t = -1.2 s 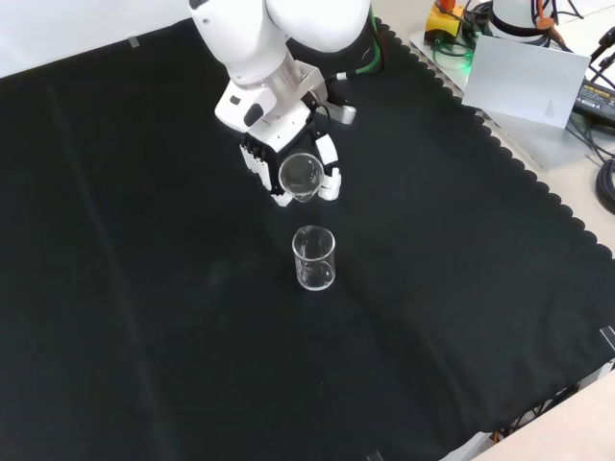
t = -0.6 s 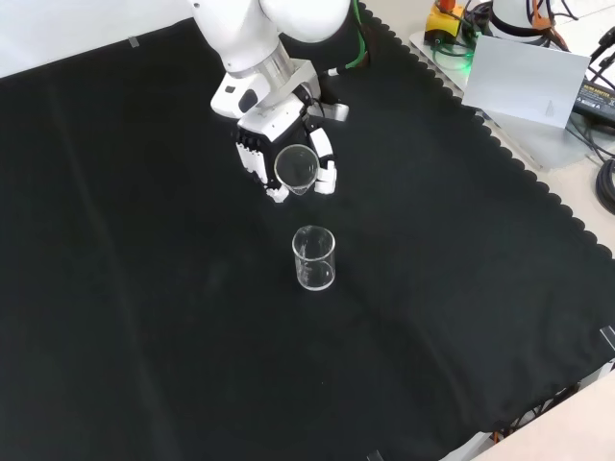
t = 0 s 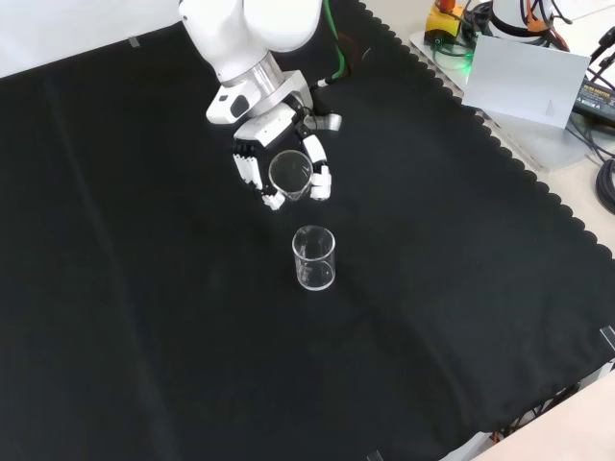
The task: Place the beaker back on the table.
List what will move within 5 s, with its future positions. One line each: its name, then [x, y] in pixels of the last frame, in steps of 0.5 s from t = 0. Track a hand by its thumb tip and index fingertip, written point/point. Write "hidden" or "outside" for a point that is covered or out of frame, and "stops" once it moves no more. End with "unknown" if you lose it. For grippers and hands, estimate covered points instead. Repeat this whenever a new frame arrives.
clear glass beaker: [292, 179] [286, 183] [277, 186] [275, 192] [272, 197] [269, 198] [269, 200] [270, 204] [272, 207] stops
white five-fingered robot hand: [318, 196]/[277, 206] [312, 201]/[270, 211] [302, 205]/[260, 212] [300, 210]/[258, 217] [296, 215]/[255, 222] [291, 216]/[251, 222] [290, 219]/[250, 224] [293, 223]/[252, 229] [295, 225]/[255, 232] stops

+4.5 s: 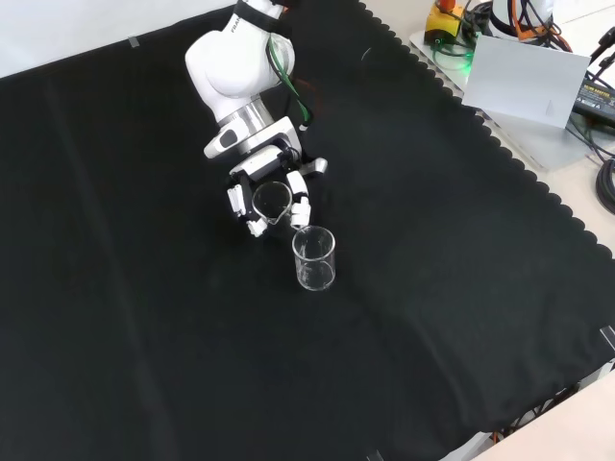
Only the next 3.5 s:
white five-fingered robot hand: [298, 227]/[258, 233] [297, 224]/[259, 232] [296, 221]/[260, 231] [295, 216]/[257, 227] [291, 206]/[250, 219] [285, 185]/[239, 197] [295, 159]/[243, 169] [298, 138]/[244, 143]

